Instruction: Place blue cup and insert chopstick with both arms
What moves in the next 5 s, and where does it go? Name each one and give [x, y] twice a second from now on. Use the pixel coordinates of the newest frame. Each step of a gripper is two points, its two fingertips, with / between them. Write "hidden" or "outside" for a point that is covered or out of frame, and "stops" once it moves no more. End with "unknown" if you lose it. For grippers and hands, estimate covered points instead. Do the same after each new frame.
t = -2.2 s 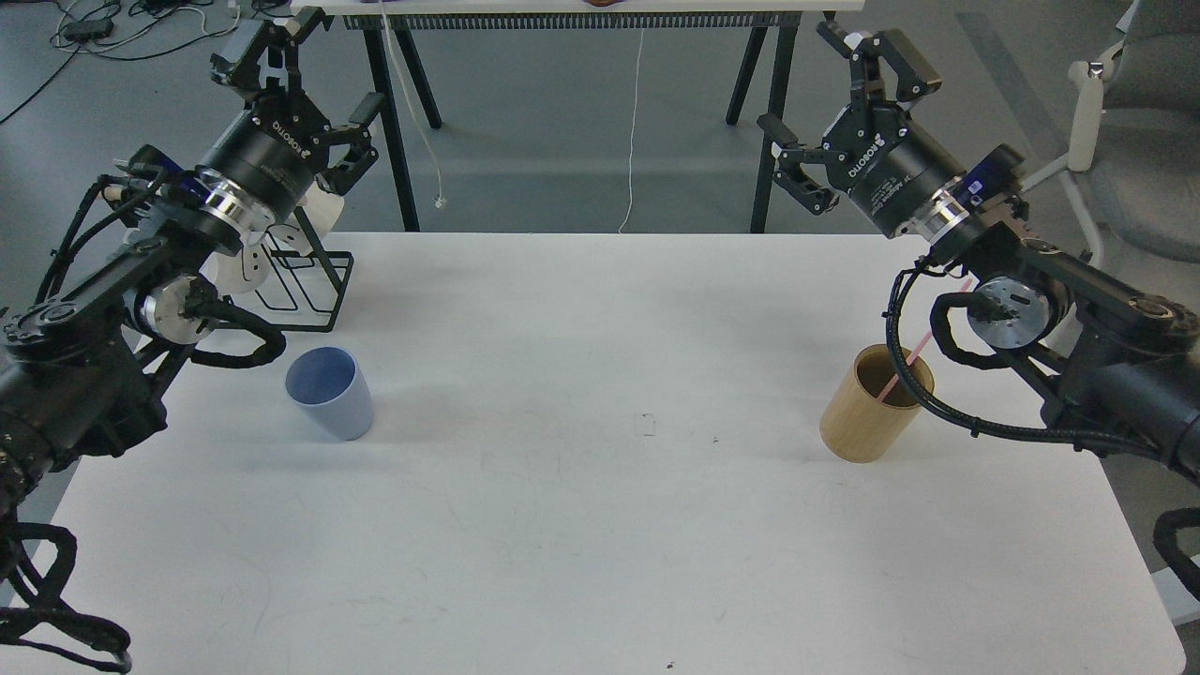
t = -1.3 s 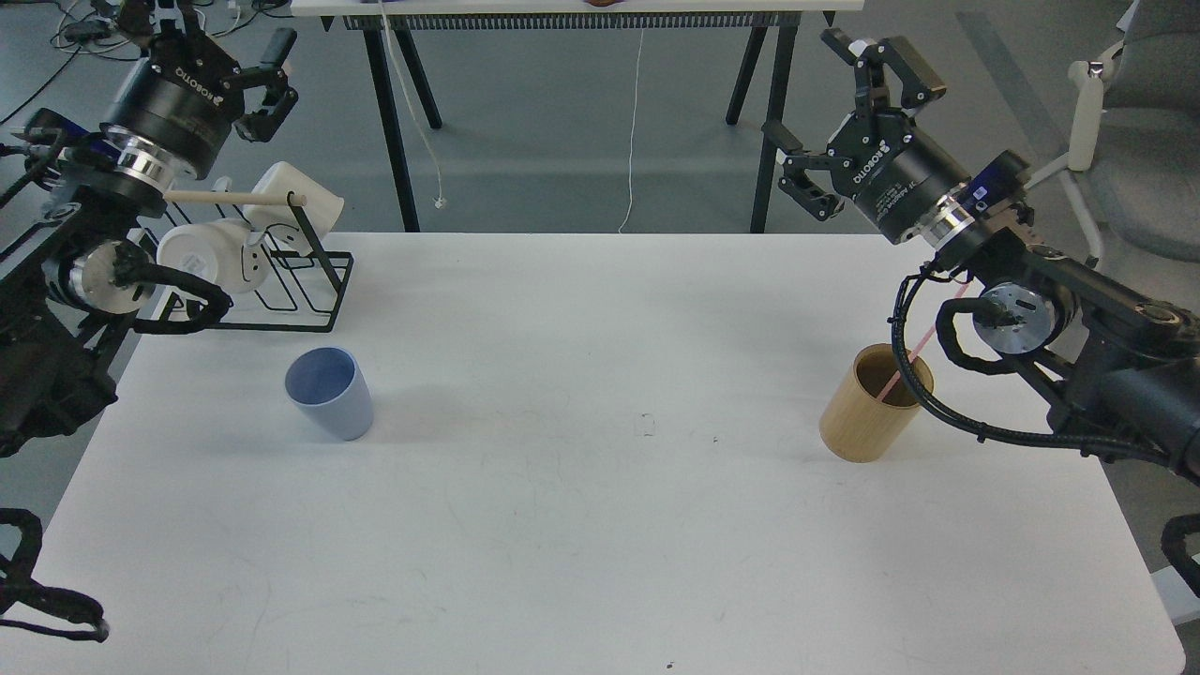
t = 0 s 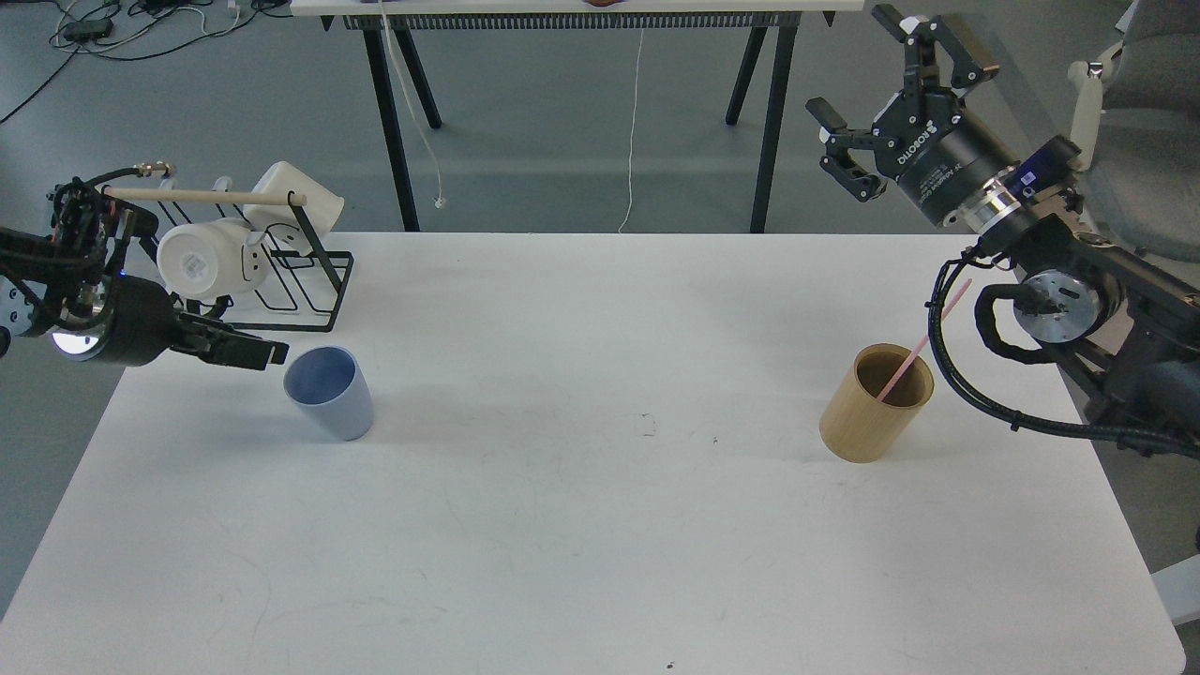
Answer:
blue cup: [330, 394] [330, 394] [329, 394] [346, 371] [439, 321] [566, 330] [642, 372] [627, 393] [613, 397] [602, 398] [602, 399]
robot's left gripper: [281, 356]/[218, 334] [307, 370]/[247, 349] [308, 385]/[282, 377] [295, 373]/[295, 373] [435, 268]/[435, 268] [527, 304]/[527, 304] [633, 338]/[633, 338] [619, 360]/[618, 357] [595, 364]/[593, 359] [598, 374]/[589, 355] [622, 342]/[583, 300]
robot's right gripper: [877, 16]/[816, 101] [884, 17]/[822, 102] [882, 25]/[821, 109] [882, 26]/[821, 110] outside/[1040, 18] outside/[1193, 106] outside/[1182, 152] outside/[1176, 155] stops

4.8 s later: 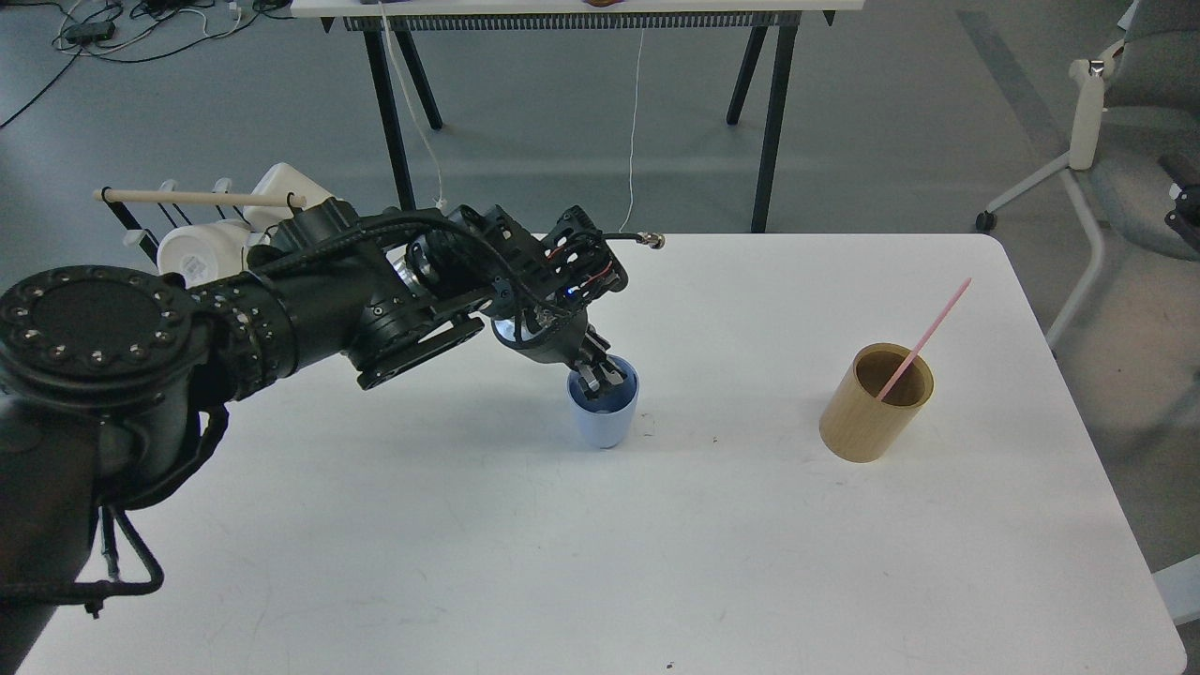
pink chopstick: [909, 358] [909, 358] [909, 358] [909, 358] [909, 358] [922, 347] [920, 282] [843, 156] [633, 225] [604, 287] [600, 321]
robot's left gripper: [622, 379]/[593, 331] [662, 231]/[607, 231] outside/[515, 78] [475, 38]/[501, 119] [462, 60]/[487, 139] [466, 72]/[492, 149] [476, 82]/[501, 158] [439, 152]/[462, 221] [410, 167]/[432, 234] stops
robot's right gripper: outside/[1171, 157] [1147, 62]/[1102, 146] [1045, 160]/[1093, 178] [954, 266]/[992, 278] [939, 292]/[955, 298] [952, 295]/[952, 296] [1019, 206]/[1019, 206] [909, 30]/[909, 30] [632, 150]/[632, 150] [603, 213]/[604, 213] [585, 256]/[603, 247]

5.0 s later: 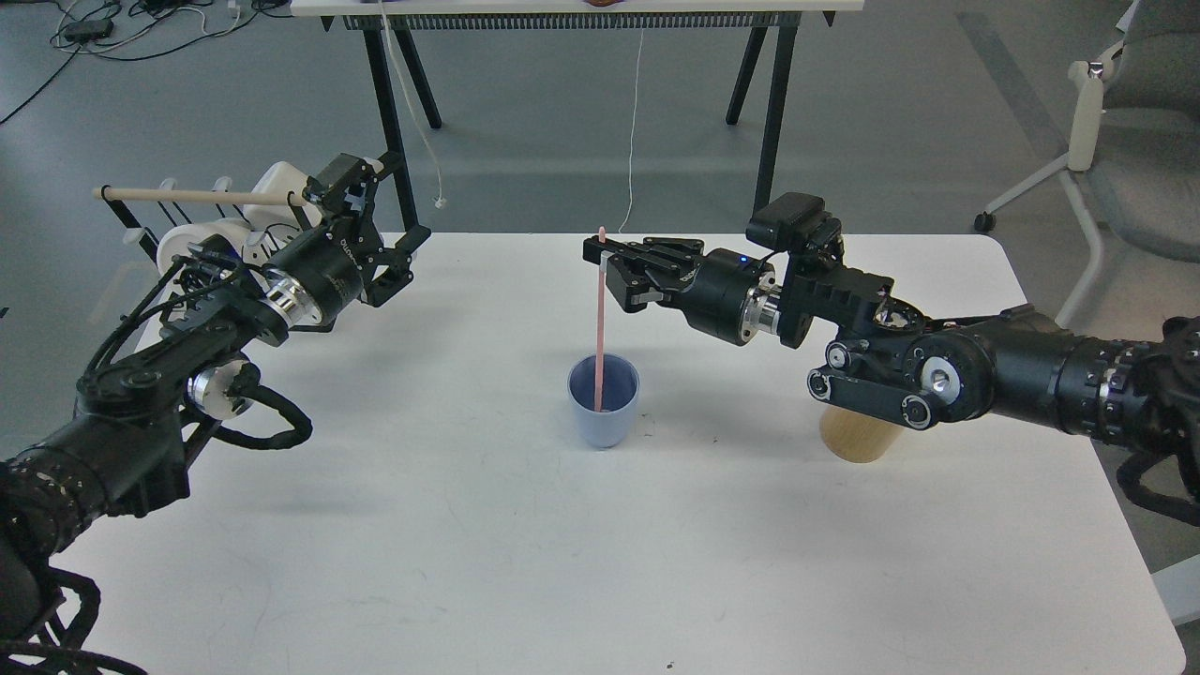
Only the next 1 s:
pink chopstick: [600, 324] [600, 346] [600, 349]
robot's right gripper: [583, 258]/[606, 246] [582, 181]/[634, 170] [764, 43]/[734, 120]

